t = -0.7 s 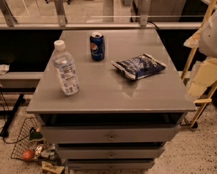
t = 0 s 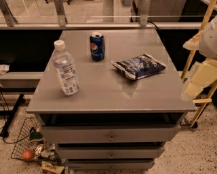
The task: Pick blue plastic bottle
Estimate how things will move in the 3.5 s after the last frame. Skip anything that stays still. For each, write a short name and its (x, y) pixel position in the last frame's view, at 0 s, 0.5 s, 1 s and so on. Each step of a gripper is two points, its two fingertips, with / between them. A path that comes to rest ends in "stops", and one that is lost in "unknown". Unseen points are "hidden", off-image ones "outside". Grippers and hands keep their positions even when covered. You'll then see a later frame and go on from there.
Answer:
robot gripper: (185, 99)/(184, 47) (142, 91)/(141, 48) (98, 84)/(97, 49) (91, 84)/(92, 47) (82, 84)/(85, 45) (77, 82)/(80, 44) (72, 82)/(73, 44) (68, 83)/(68, 45)

